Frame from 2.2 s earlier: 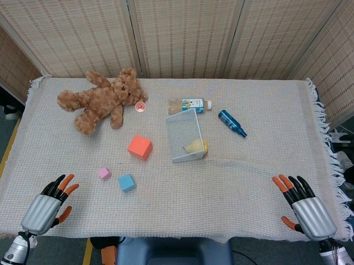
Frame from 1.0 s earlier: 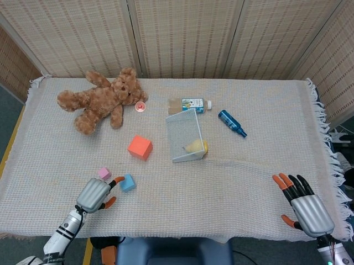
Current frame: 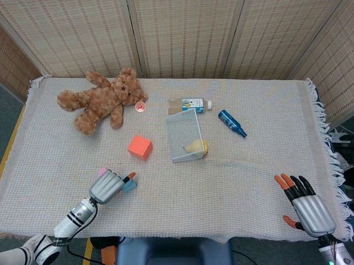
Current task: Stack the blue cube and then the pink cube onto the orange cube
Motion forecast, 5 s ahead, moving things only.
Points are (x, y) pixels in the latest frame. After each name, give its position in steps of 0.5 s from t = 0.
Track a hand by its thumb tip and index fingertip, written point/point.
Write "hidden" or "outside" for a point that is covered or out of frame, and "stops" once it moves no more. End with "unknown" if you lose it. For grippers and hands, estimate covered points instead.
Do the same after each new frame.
blue cube: (127, 183) (127, 183) (128, 182) (128, 174) (133, 161) (138, 149) (140, 145) stops
left robot hand: (123, 188)/(135, 173) (123, 189)/(134, 177) (123, 188)/(134, 176) (122, 180)/(132, 166) (128, 167)/(137, 152) (134, 155)/(142, 139) (135, 151)/(145, 135) (138, 151)/(148, 134) (137, 151)/(147, 134) stops

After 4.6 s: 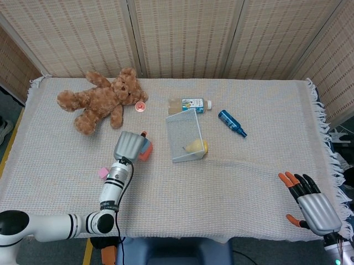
left robot hand: (137, 151)/(145, 134) (136, 150)/(144, 133) (136, 151)/(144, 134) (137, 152)/(147, 131) (138, 155)/(148, 132) (134, 162)/(142, 140) (109, 178)/(117, 159) (101, 182)/(109, 167) (102, 180)/(110, 167) (103, 178)/(112, 168) (106, 179)/(114, 166)

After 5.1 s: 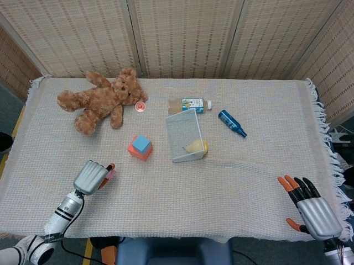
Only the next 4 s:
pink cube: (110, 173) (114, 157) (131, 148) (138, 145) (142, 143) stops
left robot hand: (107, 179)/(114, 165) (111, 163)/(118, 148) (129, 154)/(137, 139) (136, 151)/(145, 135) (139, 149)/(149, 133) (139, 149)/(148, 133) (139, 149)/(148, 132) (139, 152)/(149, 132) (100, 174)/(106, 152)

